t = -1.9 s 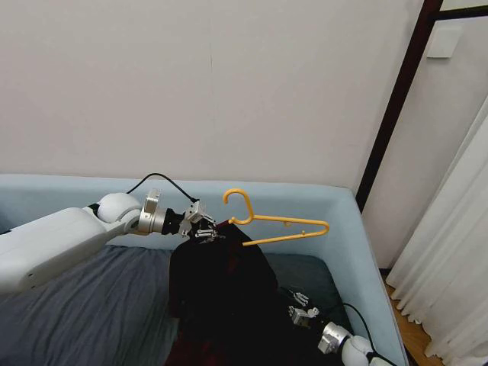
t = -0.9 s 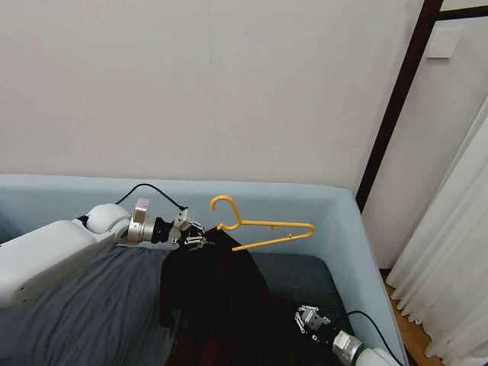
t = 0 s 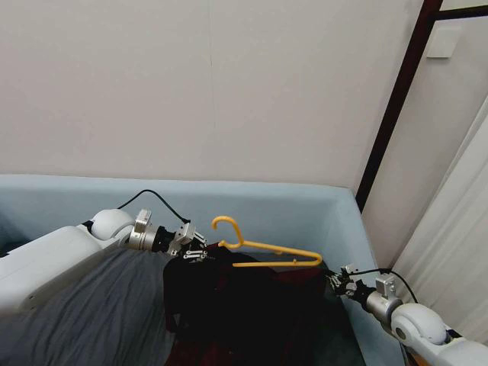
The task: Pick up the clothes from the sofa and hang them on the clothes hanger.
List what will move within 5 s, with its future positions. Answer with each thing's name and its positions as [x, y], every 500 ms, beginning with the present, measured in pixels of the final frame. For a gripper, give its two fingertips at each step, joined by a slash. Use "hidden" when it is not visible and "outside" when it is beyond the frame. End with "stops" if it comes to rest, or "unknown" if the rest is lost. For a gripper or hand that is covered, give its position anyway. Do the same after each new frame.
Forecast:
dark red shirt: [246, 316] [246, 315] [243, 310] [238, 303] [231, 284] [228, 264] [239, 246] [239, 244] [246, 243] [248, 238] [253, 242]
yellow plastic hanger: [244, 249] [233, 265] [228, 265] [226, 254] [227, 217] [230, 182] [237, 164] [244, 161] [249, 159] [247, 154] [255, 160]
robot's left gripper: [226, 253]/[226, 254] [213, 270]/[213, 270] [204, 260]/[204, 261] [206, 256]/[206, 256] [212, 226]/[212, 227] [211, 180]/[211, 180] [216, 171]/[216, 171] [226, 162]/[226, 163] [229, 162]/[229, 162] [229, 154]/[229, 154] [231, 162]/[231, 162]
robot's right gripper: [321, 272]/[321, 272] [331, 253]/[331, 253] [321, 240]/[321, 240] [315, 224]/[315, 224] [292, 224]/[292, 224] [283, 230]/[283, 230] [279, 242]/[279, 242] [272, 265]/[272, 265] [276, 257]/[271, 263] [289, 256]/[271, 280] [323, 217]/[291, 231]

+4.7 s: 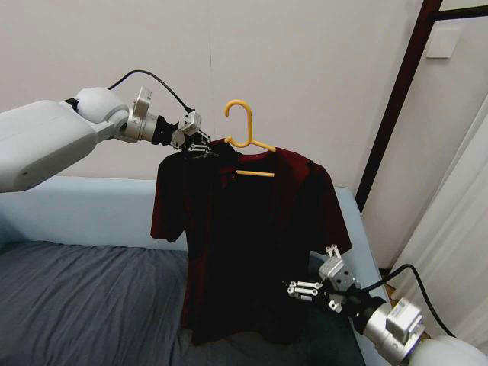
dark red shirt: [249, 236] [256, 246] [263, 254] [268, 260] [267, 262] [268, 265] [279, 265] [282, 265] [282, 262] [282, 259] [282, 257]
yellow plastic hanger: [247, 152] [260, 166] [265, 177] [266, 185] [266, 188] [272, 197] [289, 199] [296, 196] [291, 190] [286, 184] [284, 181]
robot's left gripper: [227, 155]/[227, 155] [240, 168]/[240, 169] [244, 177]/[244, 178] [245, 185]/[245, 185] [245, 188]/[245, 188] [251, 195]/[251, 195] [269, 198]/[269, 199] [285, 195]/[285, 196] [286, 185]/[286, 185] [278, 180]/[278, 180] [261, 177]/[261, 178]
robot's right gripper: [307, 237]/[279, 261] [328, 209]/[296, 218] [330, 209]/[299, 215] [320, 210]/[307, 212] [316, 214]/[316, 214] [333, 208]/[333, 208] [340, 204]/[340, 204] [325, 205]/[325, 205] [320, 218]/[320, 218] [316, 235]/[304, 250] [339, 204]/[308, 229]

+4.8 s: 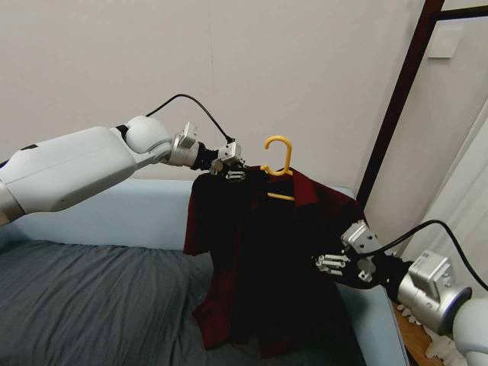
dark red shirt: [281, 257] [284, 257] [296, 266] [287, 273] [294, 278] [288, 280] [291, 272] [314, 278] [307, 255] [305, 250] [300, 249]
yellow plastic hanger: [283, 181] [287, 181] [292, 190] [286, 201] [288, 207] [287, 209] [294, 198] [304, 200] [306, 171] [304, 163] [300, 162]
robot's left gripper: [263, 177]/[263, 177] [267, 180]/[267, 181] [271, 187]/[271, 187] [266, 194]/[266, 195] [269, 199]/[269, 199] [267, 201]/[267, 201] [271, 185]/[269, 201] [254, 179]/[253, 215] [234, 168]/[244, 204] [197, 161]/[226, 175] [226, 176]/[254, 187]
robot's right gripper: [328, 225]/[306, 247] [343, 175]/[309, 198] [352, 189]/[324, 212] [344, 209]/[325, 227] [330, 224]/[326, 229] [324, 228]/[322, 231] [331, 218]/[328, 220] [337, 215]/[335, 216] [335, 203]/[332, 205] [335, 186]/[333, 187] [331, 188]/[329, 189]

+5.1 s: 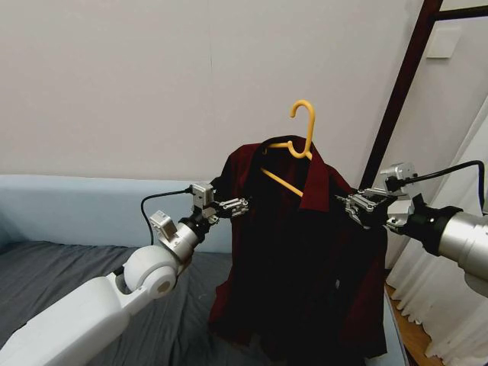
dark red shirt: [299, 249] [300, 252] [301, 256] [305, 256] [308, 253] [310, 248] [327, 236] [351, 225] [375, 214] [394, 187] [409, 148]
yellow plastic hanger: [300, 162] [301, 165] [301, 168] [304, 170] [309, 169] [315, 162] [332, 148] [357, 134] [383, 121] [413, 94] [447, 58]
robot's left gripper: [230, 176]/[256, 185] [246, 180]/[258, 185] [254, 184]/[254, 184] [264, 176]/[264, 176] [259, 186]/[261, 187] [227, 194]/[247, 202] [192, 233]/[226, 243] [149, 276]/[183, 276] [150, 279]/[186, 281] stops
robot's right gripper: [331, 188]/[328, 189] [331, 190]/[328, 191] [329, 193]/[326, 194] [336, 194]/[334, 194] [335, 191]/[333, 192] [341, 189]/[339, 189] [364, 157]/[361, 158] [393, 153]/[390, 153] [409, 149]/[406, 149] [471, 89]/[466, 88] outside/[486, 61]

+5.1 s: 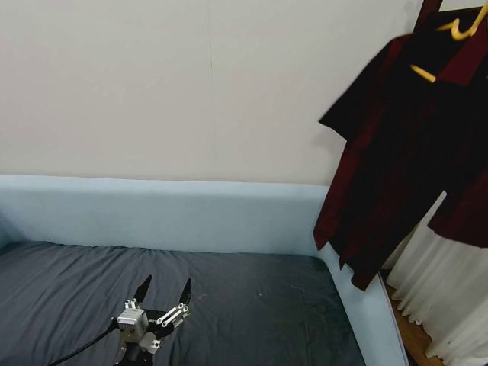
dark red shirt: [412, 140] [397, 133] [382, 126] [401, 117] [415, 129] [420, 134] [423, 130] [416, 137] [404, 141] stops
yellow plastic hanger: [454, 50] [432, 47] [411, 43] [426, 27] [443, 35] [448, 39] [451, 43] [447, 50] [438, 52] stops
robot's right gripper: [484, 75]/[480, 75] [434, 124]/[432, 124] [424, 68]/[421, 68] [457, 34]/[453, 34] [482, 49]/[478, 50] [469, 46]/[465, 47] [463, 55]/[460, 56] [457, 68]/[447, 69] [456, 57]/[419, 64] [397, 83]/[359, 88] [359, 174]/[328, 177]

